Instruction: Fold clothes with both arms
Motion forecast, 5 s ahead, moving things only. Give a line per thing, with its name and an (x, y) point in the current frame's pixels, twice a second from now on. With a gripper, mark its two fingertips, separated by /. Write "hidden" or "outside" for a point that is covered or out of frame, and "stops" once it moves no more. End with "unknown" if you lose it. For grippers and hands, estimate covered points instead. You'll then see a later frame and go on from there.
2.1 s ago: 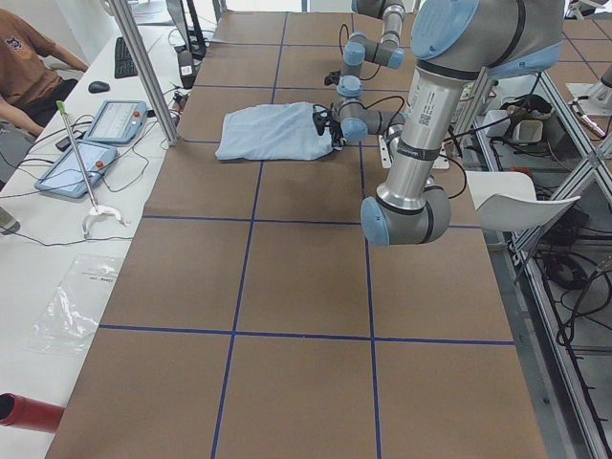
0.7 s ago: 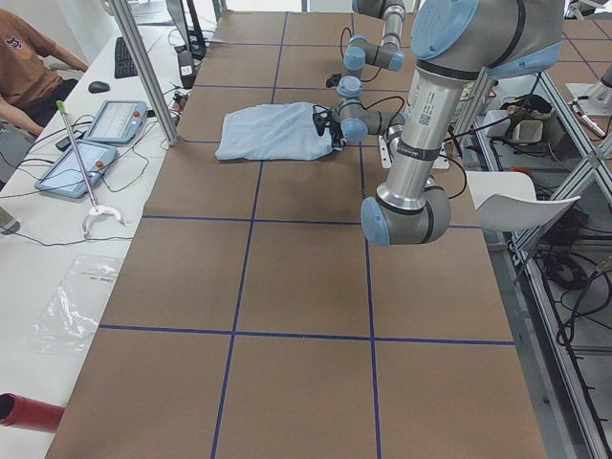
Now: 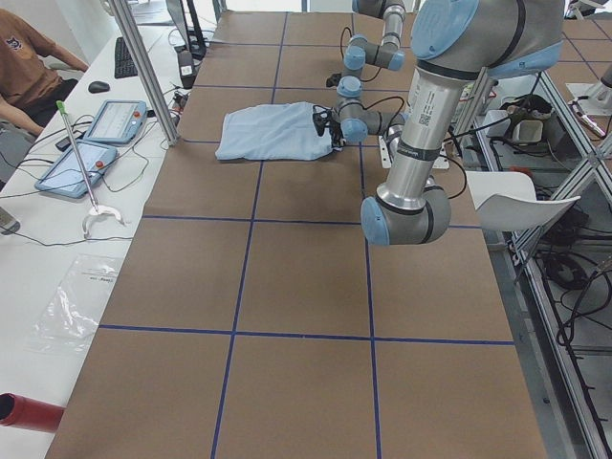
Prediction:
light blue cloth: (276, 132) (277, 132) (278, 132) (280, 131) (287, 132) (295, 134) (298, 137) (300, 140) stops
robot's left gripper: (333, 147)/(333, 147) (333, 147)/(333, 147) (333, 147)/(332, 147) (333, 144)/(333, 144) (341, 127)/(341, 127) (359, 115)/(359, 115) (369, 112)/(369, 112) (335, 119)/(335, 119) (298, 127)/(298, 127) (281, 136)/(281, 136) (274, 141)/(274, 141)
robot's right gripper: (338, 124)/(348, 118) (339, 123)/(348, 119) (344, 122)/(345, 121) (345, 121)/(345, 121) (346, 116)/(347, 115) (360, 109)/(360, 109) (369, 103)/(369, 103) (339, 101)/(339, 101) (307, 106)/(308, 106) (291, 103)/(291, 103) (284, 114)/(284, 114)

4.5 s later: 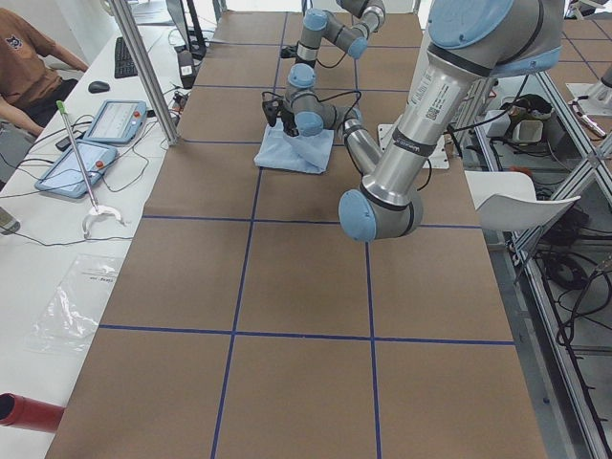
robot's left gripper: (281, 136)/(281, 136) (274, 141)/(274, 141) (271, 144)/(271, 144) (259, 153)/(253, 139) (255, 163)/(249, 142) (251, 171)/(247, 150) (250, 172)/(245, 151) (249, 172)/(244, 151) (250, 172)/(244, 151) (250, 173)/(245, 152) (253, 177)/(248, 155)
robot's right gripper: (291, 103)/(291, 103) (284, 114)/(284, 114) (284, 115)/(284, 115) (277, 112)/(285, 108) (284, 115)/(295, 108) (299, 132)/(301, 120) (296, 141)/(295, 128) (292, 148)/(292, 134) (277, 149)/(279, 135) (253, 138)/(256, 124) (249, 128)/(252, 115)

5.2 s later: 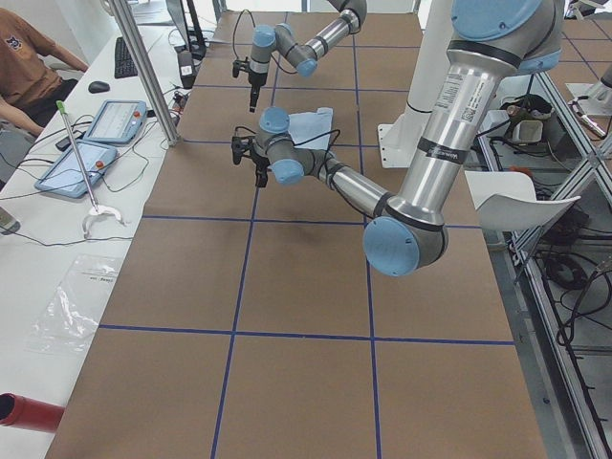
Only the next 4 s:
robot's left gripper: (257, 184)/(255, 161) (241, 216)/(248, 193) (211, 276)/(227, 249) (217, 314)/(232, 285) (231, 331)/(241, 300) (254, 329)/(262, 296) (251, 335)/(259, 300) (249, 332)/(258, 297) (252, 328)/(260, 293)
robot's right gripper: (252, 114)/(254, 102) (259, 64)/(257, 53) (275, 32)/(271, 22) (285, 20)/(281, 10) (287, 16)/(287, 9) (288, 13)/(291, 8) (295, 12)/(298, 7) (300, 10)/(302, 4) (300, 10)/(302, 4)

